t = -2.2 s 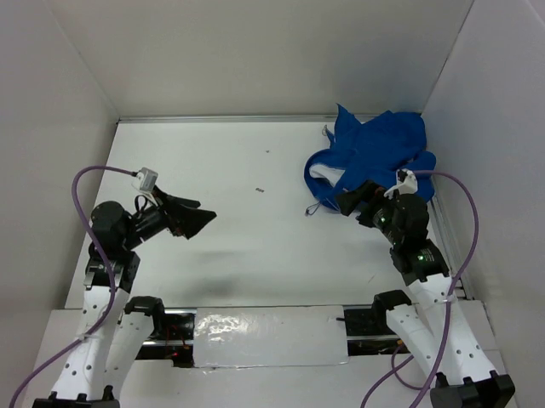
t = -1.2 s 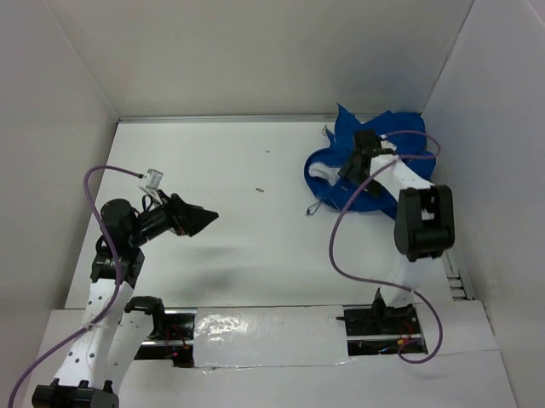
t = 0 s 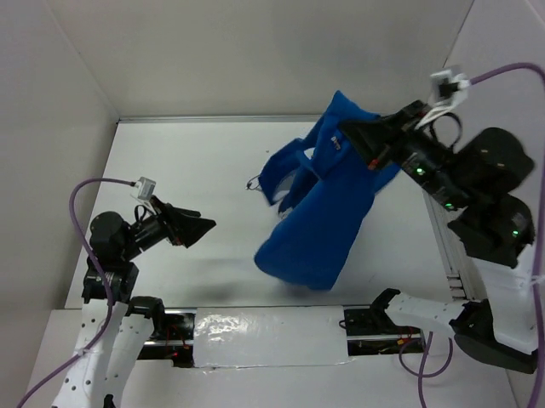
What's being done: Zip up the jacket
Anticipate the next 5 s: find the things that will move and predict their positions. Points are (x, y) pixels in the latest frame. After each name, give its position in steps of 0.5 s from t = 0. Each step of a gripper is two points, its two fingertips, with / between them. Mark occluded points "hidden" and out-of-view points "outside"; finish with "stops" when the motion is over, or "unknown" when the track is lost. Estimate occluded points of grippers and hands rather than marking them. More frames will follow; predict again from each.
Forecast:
blue zip jacket: (322, 196) (318, 269) (320, 286) (320, 285) (324, 268) (355, 208) (310, 220) (296, 211) (293, 214) stops
robot's left gripper: (200, 213)/(215, 220) (200, 211)/(214, 222) (262, 249)/(276, 264) (263, 248)/(272, 252) (266, 206)/(267, 206) (213, 161)/(214, 161) (280, 59)/(280, 59) (239, 134)/(263, 132) (209, 211)/(234, 204) (207, 200)/(229, 188) (223, 206)/(234, 201)
robot's right gripper: (340, 118)/(341, 117) (334, 147)/(336, 147) (345, 196)/(347, 196) (348, 197)/(350, 198) (359, 172)/(361, 172) (474, 178)/(477, 175) (366, 70)/(367, 70) (306, 134)/(331, 139) (277, 205)/(305, 201) (226, 267)/(250, 251) (255, 276)/(261, 272)

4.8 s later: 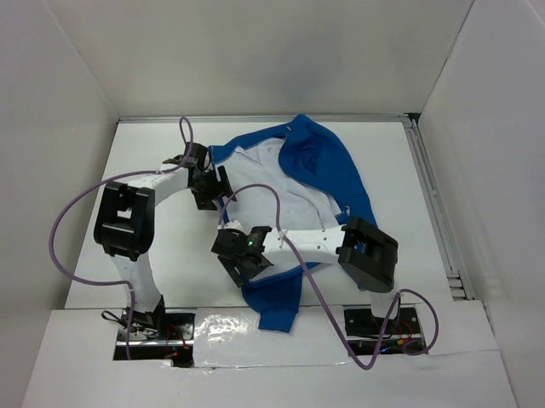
blue zip jacket: (293, 214) (293, 214) (290, 214) (287, 216) (286, 216) (286, 216) (284, 197) (283, 196) (283, 196) (283, 196) (281, 200)
robot's left gripper: (216, 208)/(236, 199) (228, 203)/(228, 203) (186, 154)/(186, 154) (244, 142)/(252, 142) (246, 179)/(273, 181) (238, 240)/(263, 239) (230, 202)/(251, 194) (223, 202)/(245, 198) (218, 214)/(239, 208) (212, 216)/(234, 211) (205, 223)/(228, 214)
robot's right gripper: (243, 279)/(262, 265) (248, 265)/(248, 265) (188, 241)/(188, 241) (255, 241)/(255, 241) (285, 240)/(308, 245) (321, 207)/(343, 223) (330, 203)/(349, 218) (317, 202)/(336, 212) (325, 201)/(325, 201) (314, 182)/(315, 182) (254, 268)/(268, 253)

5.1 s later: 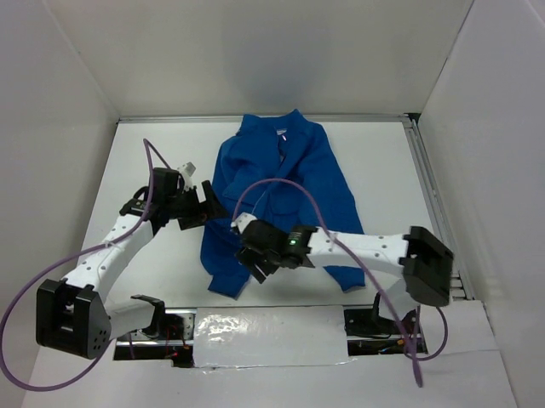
robot's left gripper: (206, 222)/(228, 214) (209, 227)/(231, 219) (209, 227)/(231, 219) (209, 227)/(230, 219) (224, 231)/(246, 229) (248, 240)/(271, 249) (246, 242)/(266, 250) (255, 245)/(259, 246) (263, 241)/(270, 245) (264, 247)/(267, 248) (275, 236)/(277, 237)
robot's right gripper: (255, 271)/(271, 255) (253, 244)/(273, 239) (249, 246)/(269, 245) (260, 246)/(263, 246) (287, 228)/(287, 228) (308, 227)/(308, 227) (311, 227)/(311, 227) (313, 228)/(314, 228) (312, 229)/(313, 229) (312, 229)/(312, 229) (296, 235)/(296, 235)

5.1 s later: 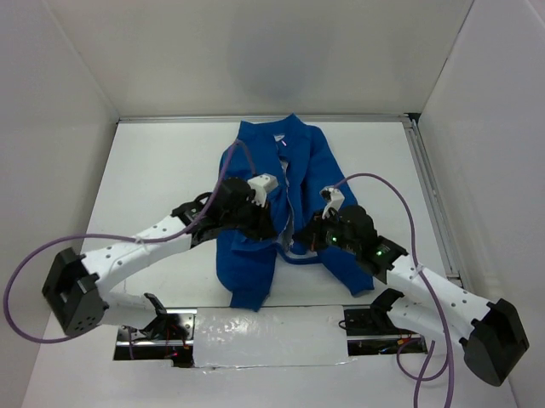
robot's left gripper: (275, 233)/(277, 234) (276, 230)/(278, 230) (277, 221)/(279, 221) stops
robot's right gripper: (293, 235)/(293, 235) (286, 228)/(286, 228) (285, 221)/(285, 221) (285, 222)/(285, 222) (286, 220)/(286, 220) (287, 215)/(287, 215) (287, 220)/(287, 220) (288, 222)/(288, 222) (288, 221)/(288, 221) (288, 221)/(288, 221) (290, 216)/(290, 216)

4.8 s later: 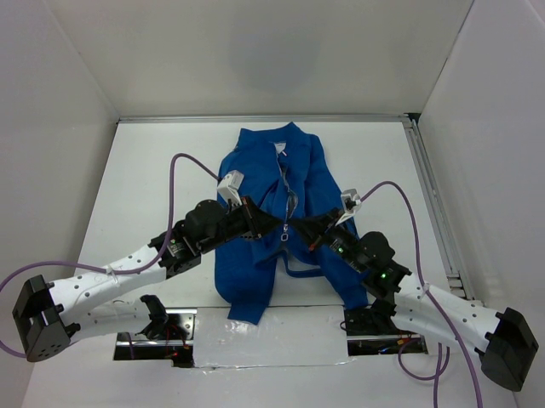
robot's right gripper: (289, 217)/(289, 217) (290, 215)/(290, 215) (293, 212)/(293, 212) (290, 214)/(290, 214) (292, 213)/(292, 213) (292, 212)/(292, 212) (281, 217)/(281, 217) (283, 221)/(283, 221) (280, 223)/(280, 223) (278, 224)/(279, 223) (283, 217)/(283, 217)

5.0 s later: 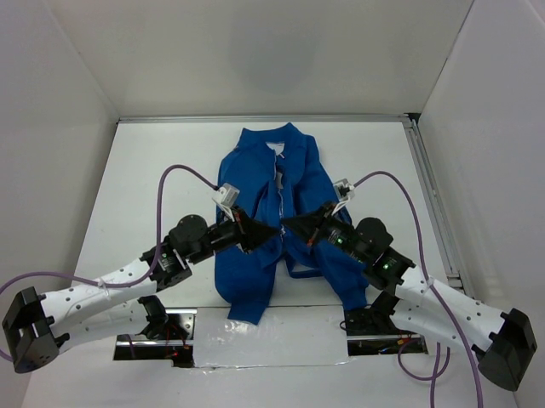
robot's left gripper: (277, 229)/(278, 230) (279, 230)/(281, 232) (279, 232)/(280, 233) (276, 230)/(277, 231) (270, 222)/(271, 223) (273, 228)/(274, 229) (274, 229)/(275, 230) (273, 226)/(274, 227) (274, 224)/(275, 225) (274, 221)/(275, 222) (274, 218)/(275, 219)
robot's right gripper: (283, 217)/(283, 217) (286, 215)/(286, 215) (278, 226)/(285, 219) (281, 227)/(282, 226) (285, 232)/(285, 232) (285, 226)/(285, 226) (284, 225)/(284, 225) (284, 224)/(284, 224) (282, 224)/(282, 224) (284, 217)/(284, 217) (282, 214)/(282, 214)

